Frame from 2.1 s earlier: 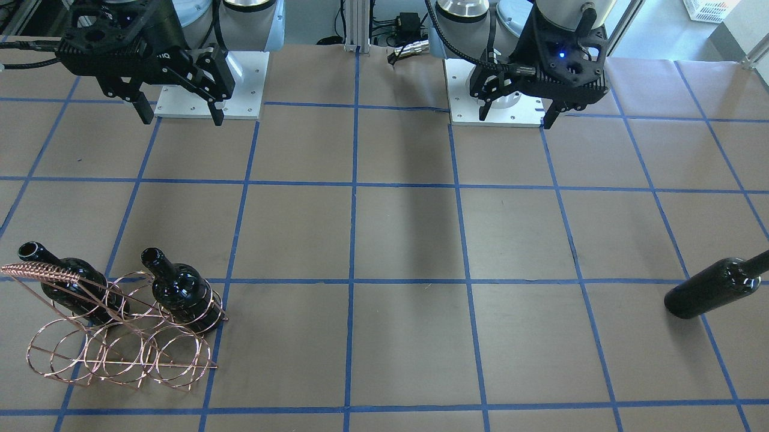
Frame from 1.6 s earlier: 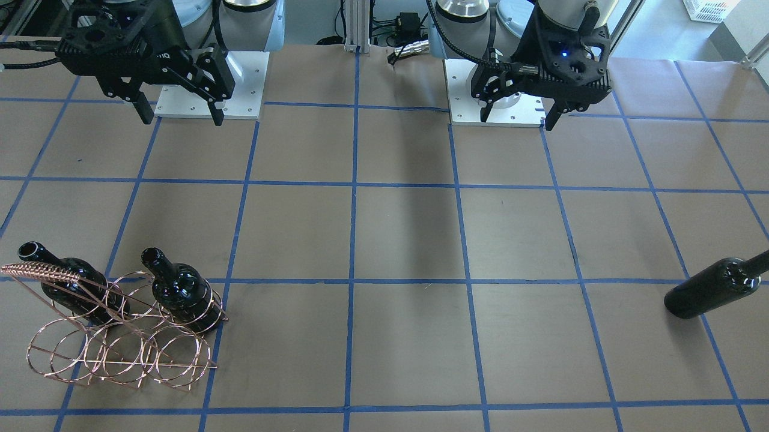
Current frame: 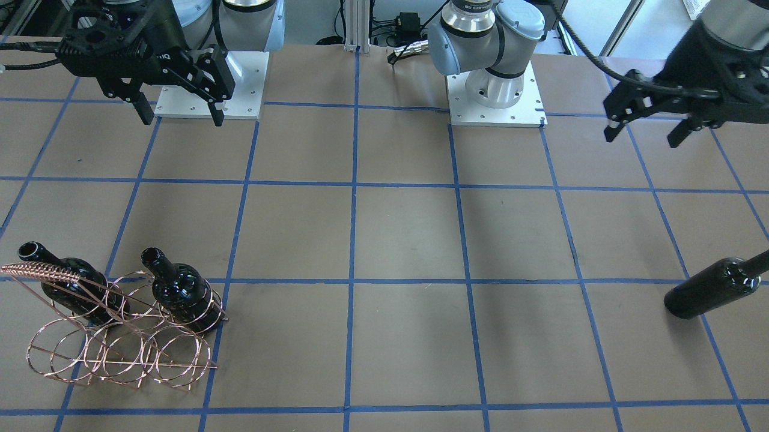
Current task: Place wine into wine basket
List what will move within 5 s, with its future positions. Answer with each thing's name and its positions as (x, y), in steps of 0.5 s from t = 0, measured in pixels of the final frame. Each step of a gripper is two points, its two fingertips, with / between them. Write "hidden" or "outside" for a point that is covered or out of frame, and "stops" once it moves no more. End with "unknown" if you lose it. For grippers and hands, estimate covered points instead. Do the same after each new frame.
robot's left gripper: (668, 143)/(610, 138) outside/(713, 166) outside outside outside/(746, 252) outside/(740, 249) outside/(738, 252) outside/(744, 258) outside/(748, 261) (766, 264)/(749, 262) (765, 258)/(747, 256)

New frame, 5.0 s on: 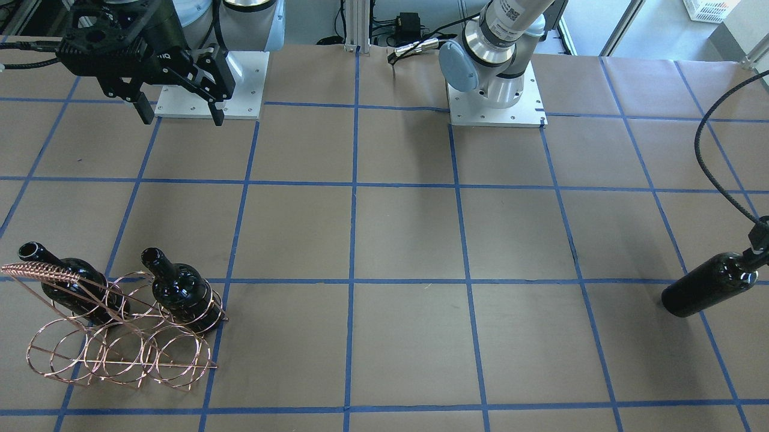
dark wine bottle: (715, 282) (634, 266) (553, 250) (461, 219) (431, 201) (412, 188) (409, 186) stops
robot's left gripper: (765, 259)/(747, 257) (717, 244)/(697, 243) (591, 218)/(571, 218) (483, 187)/(464, 188) (440, 171)/(422, 172) (429, 162)/(412, 163) (423, 161)/(407, 162) (423, 163)/(406, 163) (433, 159)/(396, 161) (472, 153)/(417, 154) (592, 164)/(534, 168)
robot's right gripper: (219, 126)/(154, 124) (219, 126)/(154, 124) (219, 126)/(154, 124) (220, 125)/(155, 124) (226, 125)/(161, 126) (226, 126)/(163, 127) (226, 127)/(162, 127) (226, 129)/(163, 129) (228, 131)/(165, 132) (243, 127)/(181, 131) (326, 135)/(267, 137)

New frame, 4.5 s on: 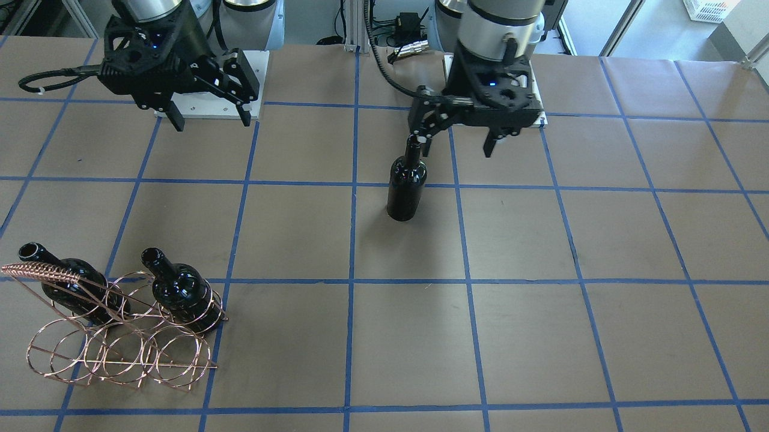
dark wine bottle: (406, 185) (406, 185) (406, 185) (406, 185) (406, 185) (406, 184) (402, 184) (325, 184) (239, 188) (151, 202) (131, 229)
robot's left gripper: (481, 154)/(425, 155) (600, 164)/(541, 169) (625, 165)/(567, 168) (621, 163)/(563, 165) (621, 162)/(562, 164) (621, 161)/(562, 163) (620, 161)/(561, 163) stops
robot's right gripper: (247, 126)/(185, 130) (335, 137)/(276, 139) (416, 149)/(362, 145) (435, 150)/(386, 144) (430, 152)/(388, 146) (422, 152)/(400, 149) (416, 152)/(399, 150) (360, 145)/(342, 144) (237, 147)/(215, 148) (119, 155)/(95, 158) (62, 190)/(35, 193)

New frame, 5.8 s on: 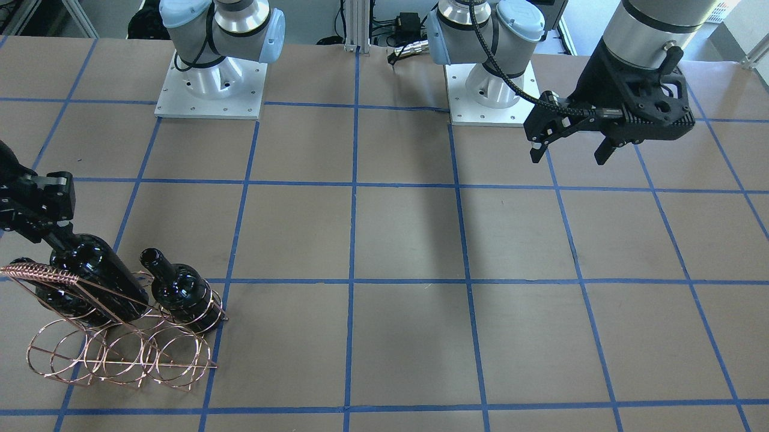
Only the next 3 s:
dark wine bottle: (97, 272) (108, 275) (118, 281) (125, 288) stops
robot's right gripper: (64, 233)/(37, 237) (73, 233)/(47, 237) (90, 227)/(40, 235) (109, 208)/(45, 218) (173, 152)/(111, 156) (198, 135)/(139, 137) (201, 132)/(135, 134)

